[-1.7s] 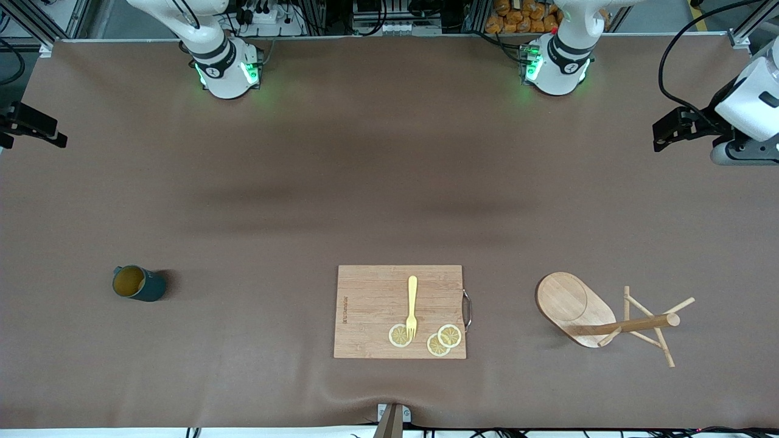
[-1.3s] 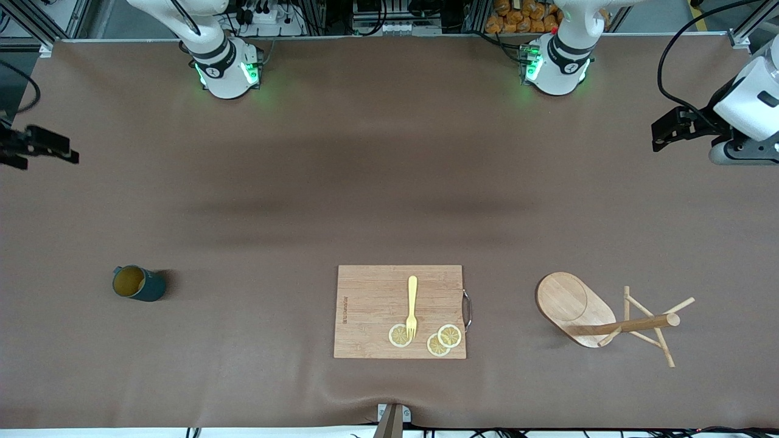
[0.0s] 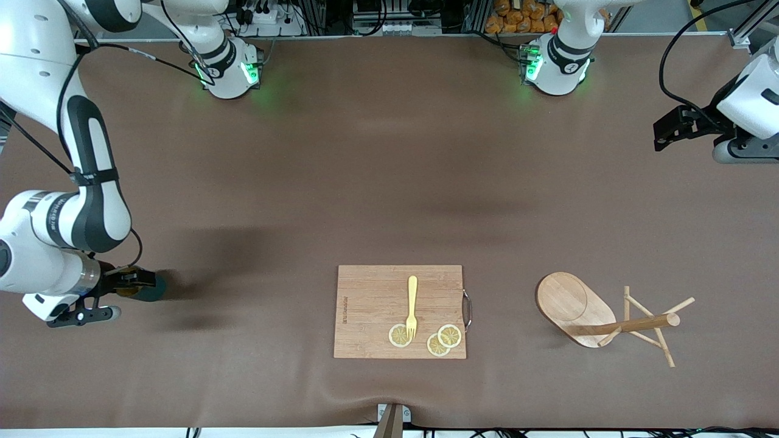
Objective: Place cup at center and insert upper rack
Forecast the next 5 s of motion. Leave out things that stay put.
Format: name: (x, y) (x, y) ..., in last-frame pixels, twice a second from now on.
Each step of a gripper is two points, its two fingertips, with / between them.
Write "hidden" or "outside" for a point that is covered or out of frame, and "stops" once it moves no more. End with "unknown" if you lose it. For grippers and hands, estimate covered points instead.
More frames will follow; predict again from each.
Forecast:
dark teal mug: (139, 283) (139, 283) (139, 283) (138, 284) (142, 286) (188, 276) (264, 256) (335, 233) (379, 214) (399, 206) (406, 203)
robot's right gripper: (114, 288)/(150, 283) (128, 285)/(162, 282) (146, 281)/(163, 280) (155, 281)/(156, 281) (153, 283)/(154, 283) (191, 279)/(193, 278) (265, 263)/(266, 262) (354, 219)/(355, 218) (394, 204)/(396, 203) (408, 194)/(410, 193) (412, 195)/(413, 194)

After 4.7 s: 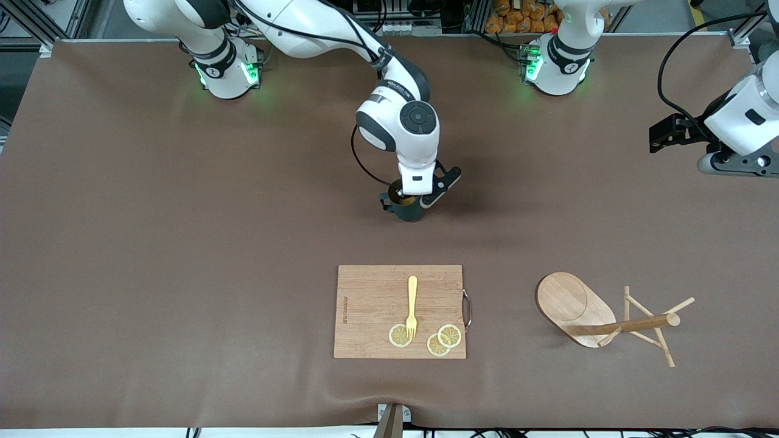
robot's left gripper: (651, 150)/(703, 153) (642, 150)/(693, 154) (615, 148)/(667, 152) (596, 146)/(648, 147) (540, 147)/(588, 137) (506, 156)/(551, 137) (473, 141)/(514, 115) (463, 139)/(500, 110) (430, 130)/(463, 101) (401, 126)/(431, 101) (381, 141)/(411, 119)
robot's right gripper: (414, 194)/(415, 193) (412, 196)/(414, 194) (411, 201)/(427, 185) (355, 205)/(387, 185) (190, 249)/(233, 237) (93, 222)/(141, 216) (36, 157)/(84, 157) (30, 142)/(78, 143) (12, 146)/(62, 148) outside/(44, 149) (2, 145)/(54, 146)

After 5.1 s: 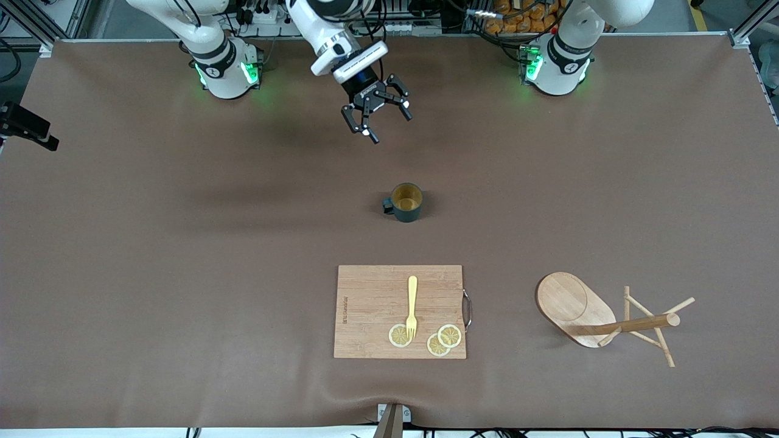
robot's left gripper: (379, 142)/(409, 121) (366, 153)/(396, 135) (360, 169)/(389, 154) (358, 185)/(388, 172) (359, 194)/(388, 182) (361, 205)/(390, 194) (358, 207)/(386, 197) (362, 210)/(387, 202) (366, 214)/(388, 206) (373, 214)/(385, 210) (378, 213)/(382, 212)
robot's right gripper: (2, 145)/(54, 146) (22, 153)/(69, 153) (29, 157)/(75, 156) (27, 157)/(73, 156) (28, 157)/(74, 156) (28, 157)/(74, 156) (27, 157)/(73, 156) (28, 157)/(74, 156) stops

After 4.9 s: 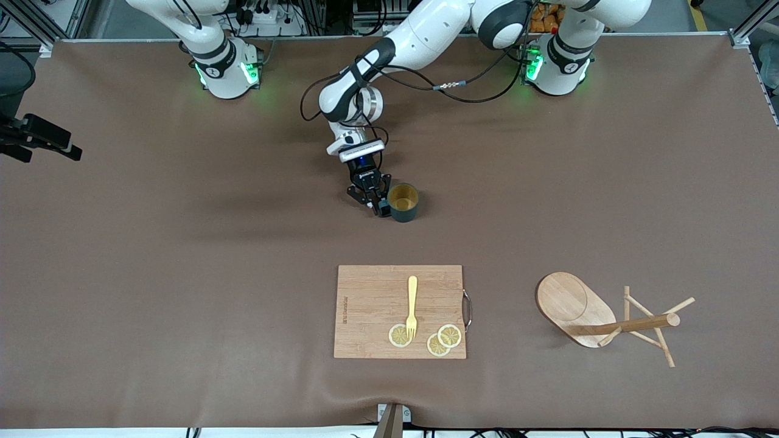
dark teal mug: (402, 202) (399, 201) (395, 198) (386, 184) (384, 172) (391, 166) (401, 162) (427, 170) (452, 178) (486, 195) (522, 214)
robot's left gripper: (377, 214)/(383, 212) (379, 213)/(381, 212) (374, 212)/(376, 211) (359, 193)/(361, 192) (356, 181)/(357, 181) (357, 178)/(359, 177) (375, 175)/(377, 174) (408, 180)/(410, 179) (418, 183)/(420, 182) (441, 200)/(443, 199) (494, 224)/(495, 223)

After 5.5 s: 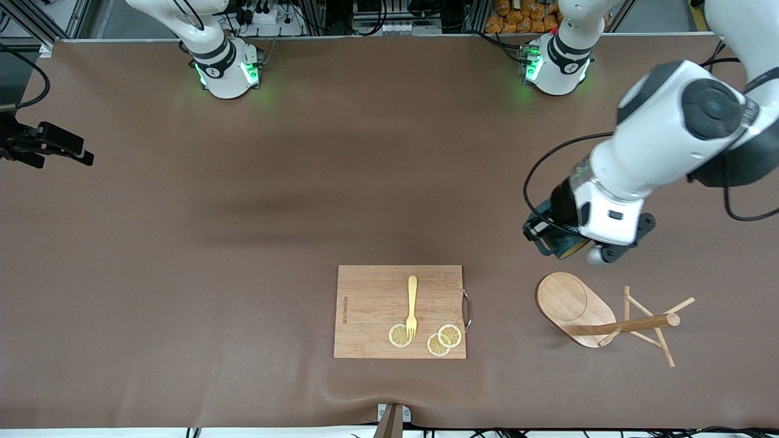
dark teal mug: (560, 234) (570, 239) (580, 250) (597, 258) (613, 267) (625, 277) (634, 284) (639, 291) (639, 297) (629, 297) (623, 298)
robot's left gripper: (527, 236)/(529, 235) (549, 256)/(551, 254) (572, 271)/(572, 269) (593, 281)/(593, 279) (615, 289)/(614, 287) (630, 296)/(629, 294) (646, 303)/(645, 301) (653, 308)/(651, 306) (654, 311)/(652, 309) (643, 308)/(641, 307) (640, 309)/(638, 307)

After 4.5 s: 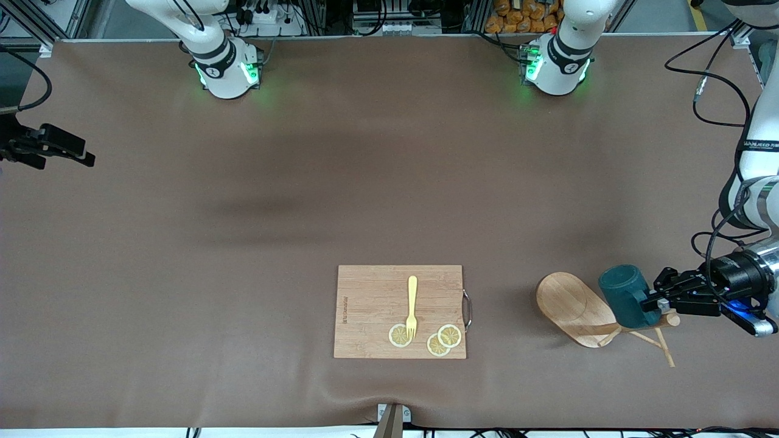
robot's left gripper: (643, 308)/(641, 307) (640, 309)/(638, 307) (638, 311)/(636, 310) (642, 313)/(640, 311) (642, 312)/(638, 309) (663, 321)/(635, 300) (680, 319)/(642, 294) (673, 320)/(637, 294) (673, 321)/(637, 296) (673, 317)/(641, 294) (682, 298)/(656, 278)

